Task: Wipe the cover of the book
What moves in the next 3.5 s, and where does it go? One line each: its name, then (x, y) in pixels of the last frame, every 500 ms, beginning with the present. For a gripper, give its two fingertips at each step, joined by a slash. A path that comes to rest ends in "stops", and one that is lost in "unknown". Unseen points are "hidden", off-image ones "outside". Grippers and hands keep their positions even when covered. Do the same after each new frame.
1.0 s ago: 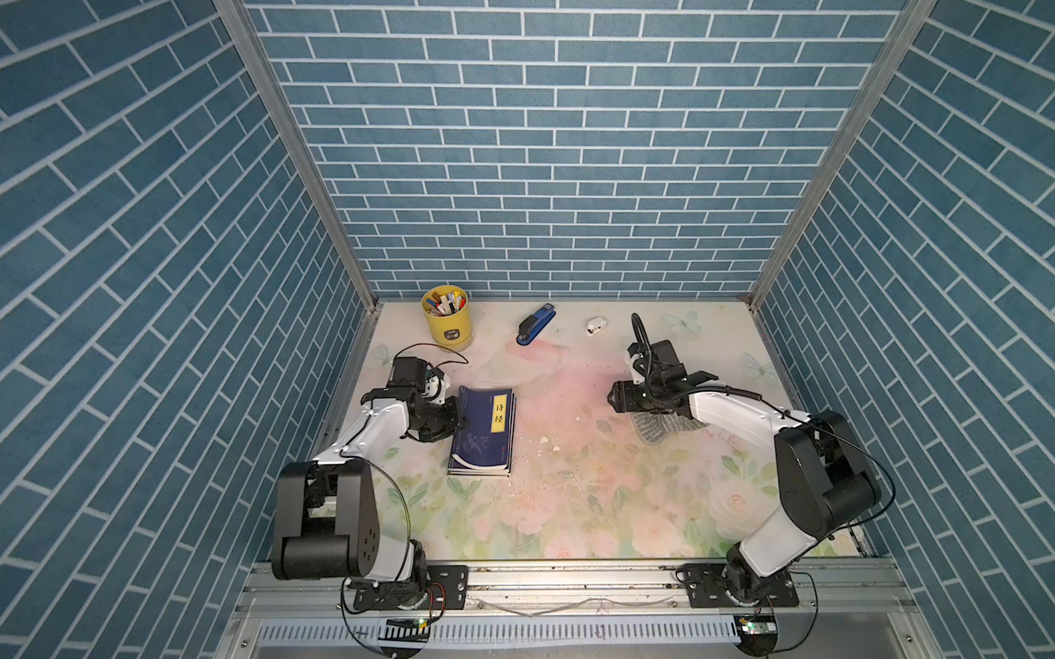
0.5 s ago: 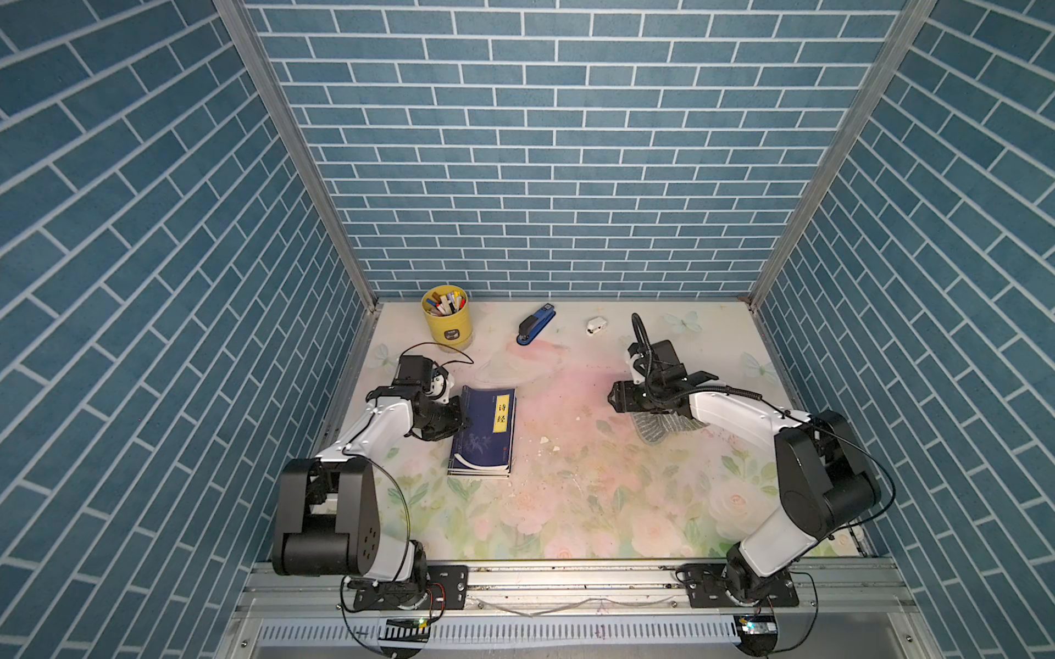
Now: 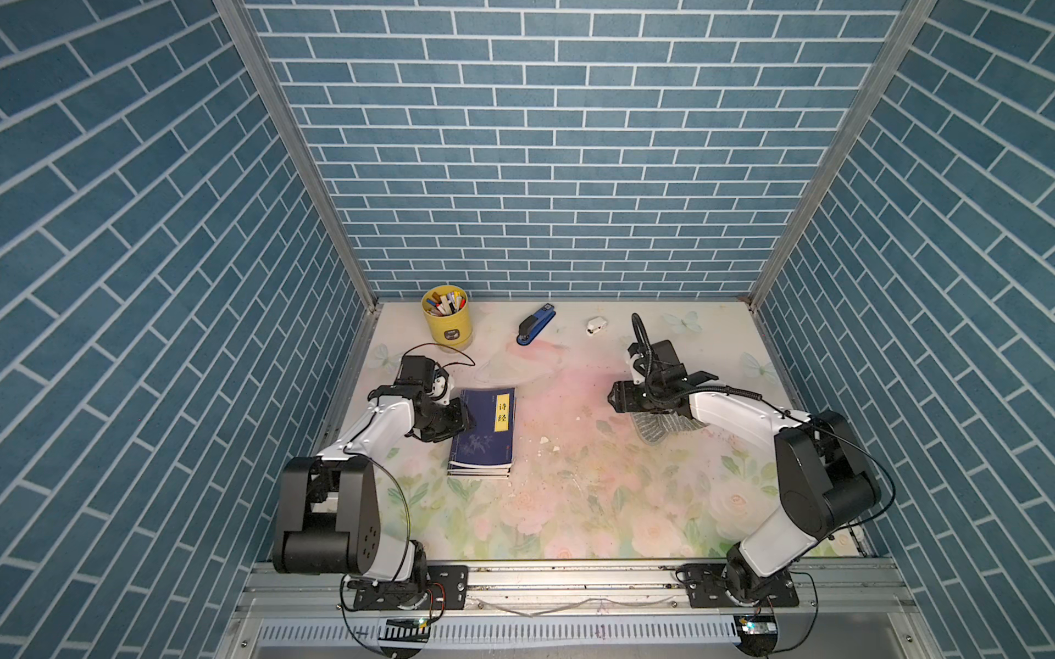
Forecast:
robot's left gripper: (461, 430)/(476, 425) (450, 419)/(472, 412) (428, 364)/(464, 350) (409, 384)/(449, 376) (406, 377)/(446, 372) (401, 382)/(441, 375) (404, 380)/(445, 374) (399, 391)/(441, 384)
robot's right gripper: (610, 399)/(632, 398) (610, 398)/(632, 398) (623, 383)/(648, 384) (673, 378)/(703, 381) (716, 390)/(750, 398) (714, 388)/(755, 397) stops

